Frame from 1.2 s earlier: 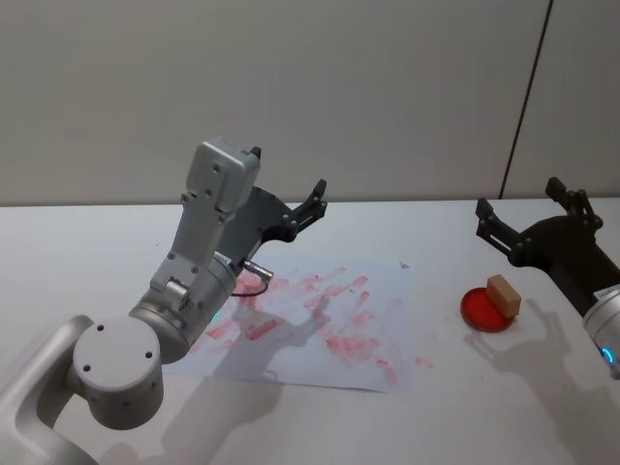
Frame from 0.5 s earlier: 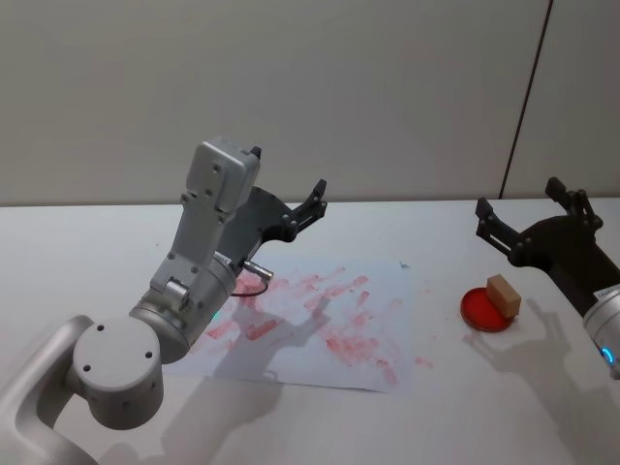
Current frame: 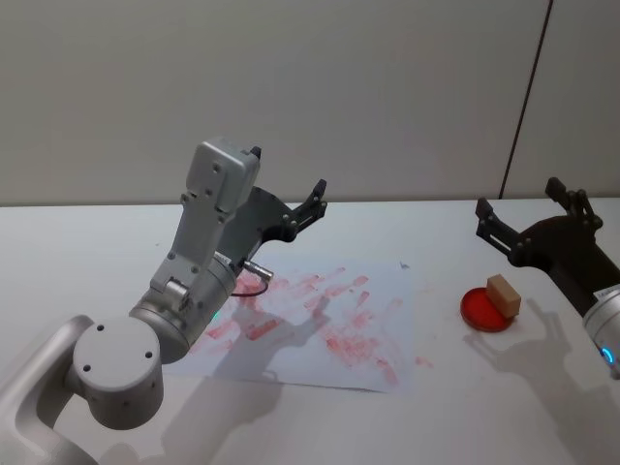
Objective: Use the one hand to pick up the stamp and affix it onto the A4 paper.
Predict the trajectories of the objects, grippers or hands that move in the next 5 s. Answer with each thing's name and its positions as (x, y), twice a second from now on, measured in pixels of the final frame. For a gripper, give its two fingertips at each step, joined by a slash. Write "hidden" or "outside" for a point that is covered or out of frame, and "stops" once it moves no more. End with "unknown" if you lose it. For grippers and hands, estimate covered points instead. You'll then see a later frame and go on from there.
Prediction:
wooden block stamp: (503, 296) (503, 296) (503, 296) (503, 296) (503, 296) (503, 296) (494, 294) (452, 282) (410, 270) (372, 268) (346, 305)
robot's right gripper: (481, 208)/(546, 188) (483, 209)/(548, 189) (529, 240)/(596, 225) (533, 272)/(596, 259) (497, 290)/(555, 274) (481, 300)/(531, 285) (487, 299)/(513, 291) (487, 290)/(500, 286) (433, 255)/(445, 250) (357, 273)/(369, 267) (338, 309)/(348, 302)

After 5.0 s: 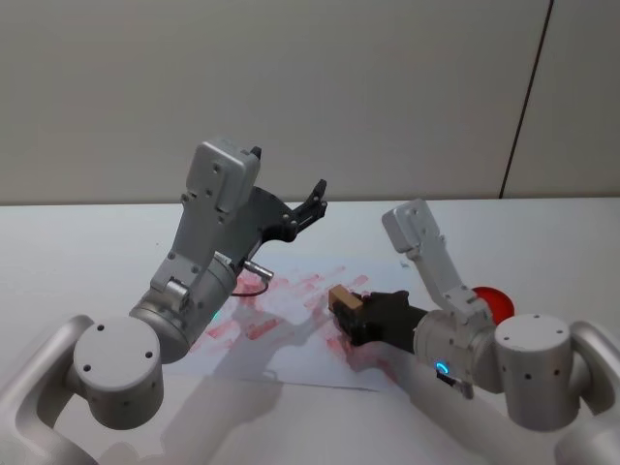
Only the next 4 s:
wooden block stamp: (346, 305) (344, 313) (345, 298) (367, 276) (421, 277) (476, 279) (507, 283) (503, 291) (501, 295)
robot's right gripper: (338, 309)/(348, 302) (337, 322)/(347, 315) (336, 321)/(347, 315) (352, 253)/(364, 247) (445, 240)/(457, 236) (495, 272)/(507, 268) (497, 291)/(509, 286) (484, 300)/(510, 289) (472, 307)/(519, 287)

